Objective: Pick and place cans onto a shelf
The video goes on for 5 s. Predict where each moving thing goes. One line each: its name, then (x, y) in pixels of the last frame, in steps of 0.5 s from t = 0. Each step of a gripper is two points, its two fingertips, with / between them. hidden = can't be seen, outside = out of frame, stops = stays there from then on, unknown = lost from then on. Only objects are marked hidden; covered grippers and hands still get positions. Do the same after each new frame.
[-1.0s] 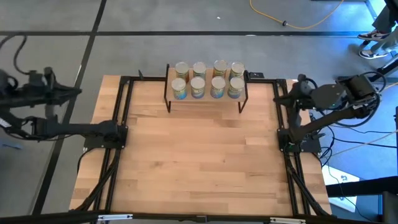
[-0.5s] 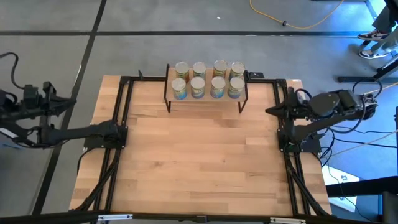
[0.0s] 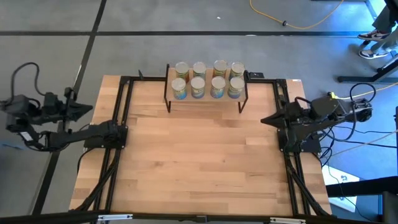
robot's left gripper: (93, 107)/(93, 107) (121, 114)/(121, 114) (141, 118)/(141, 118) (150, 120)/(150, 120) (156, 122)/(156, 122) (158, 124)/(158, 124) (159, 122)/(159, 122) stops
robot's right gripper: (260, 121)/(260, 121) (260, 131)/(260, 131) (266, 136)/(266, 136) (264, 141)/(264, 141) (260, 145)/(260, 145) (254, 148)/(254, 148) stops

